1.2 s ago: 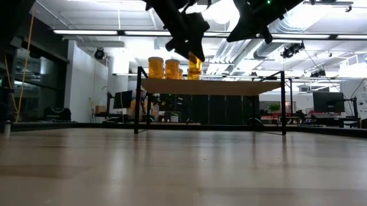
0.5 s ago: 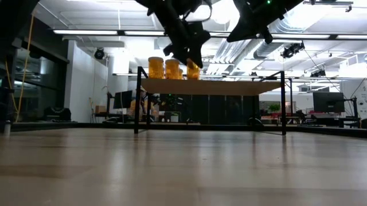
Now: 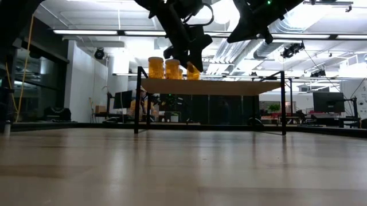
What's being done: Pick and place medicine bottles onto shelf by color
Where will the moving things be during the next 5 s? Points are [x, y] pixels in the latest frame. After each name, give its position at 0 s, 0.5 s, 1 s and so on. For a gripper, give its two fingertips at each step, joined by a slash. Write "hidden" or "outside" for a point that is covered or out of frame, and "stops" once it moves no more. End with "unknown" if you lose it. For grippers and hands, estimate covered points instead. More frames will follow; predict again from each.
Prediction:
robot's left gripper: [194, 71]/[201, 70] [191, 70]/[202, 70] [197, 54]/[208, 51] [196, 26]/[203, 17] outside outside outside outside outside [82, 10]/[82, 10] [87, 42]/[87, 42]
robot's right gripper: [228, 42]/[228, 42] [228, 42]/[228, 42] [227, 42]/[227, 42] [227, 44]/[227, 44] [222, 35]/[222, 35] [214, 5]/[214, 5] [214, 3]/[214, 3] [214, 3]/[214, 3] [214, 5]/[214, 5] [215, 7]/[215, 7] [217, 9]/[217, 9]

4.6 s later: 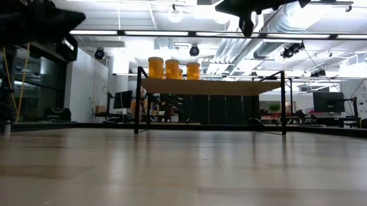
robot's left gripper: [83, 14]/[83, 14] [88, 43]/[88, 43] stops
robot's right gripper: [215, 9]/[215, 9] [218, 7]/[218, 7] outside outside [314, 11]/[314, 11] [308, 37]/[308, 37] [303, 42]/[303, 42] stops

